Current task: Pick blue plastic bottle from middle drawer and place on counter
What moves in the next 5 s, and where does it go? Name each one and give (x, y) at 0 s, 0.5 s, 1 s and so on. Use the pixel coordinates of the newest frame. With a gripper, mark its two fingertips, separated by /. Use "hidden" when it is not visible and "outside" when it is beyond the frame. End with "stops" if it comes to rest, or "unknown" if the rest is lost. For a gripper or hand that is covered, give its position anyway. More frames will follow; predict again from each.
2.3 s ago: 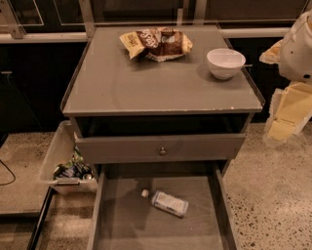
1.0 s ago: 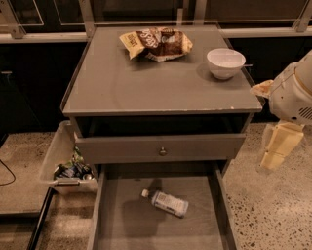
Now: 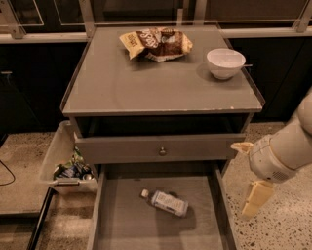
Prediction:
robot gripper: (231, 146)/(245, 216) (224, 158)/(238, 226) (221, 163)/(233, 231) (206, 177)/(215, 240) (196, 187)/(204, 245) (195, 187)/(202, 245) (191, 185)/(196, 241) (185, 183)/(187, 235) (180, 181)/(180, 232) (177, 181)/(177, 231) (175, 186)/(174, 225)

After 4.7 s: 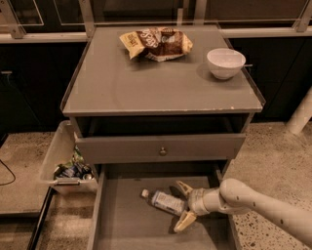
blue plastic bottle: (166, 203) (165, 202) (164, 202) (165, 201) (166, 199) (167, 196) (171, 191) (178, 181) (178, 180) (180, 173) (182, 165)
robot gripper: (176, 182)/(175, 231) (174, 187)/(173, 221) (171, 193)/(170, 212) (172, 192)/(171, 211) (173, 191)/(172, 210) (174, 188)/(174, 207) (178, 182)/(179, 202) (185, 171)/(187, 193) (186, 170)/(188, 192) (187, 161)/(191, 184) (189, 153)/(193, 177)

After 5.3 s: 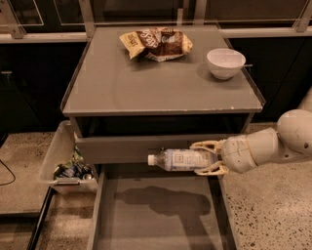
blue plastic bottle: (184, 160) (183, 132) (182, 104) (178, 80) (178, 74) (172, 69) (168, 68) (165, 69) (163, 69) (162, 68) (161, 73)
robot gripper: (190, 147)/(195, 171) (190, 118)/(195, 144) (190, 89)/(195, 116) (185, 65)/(192, 92) (186, 58)/(193, 86) (180, 56)/(183, 82) (176, 57)/(177, 80) (173, 59)/(172, 80) (171, 59)/(170, 79) (170, 58)/(169, 78) (169, 62)/(169, 82)

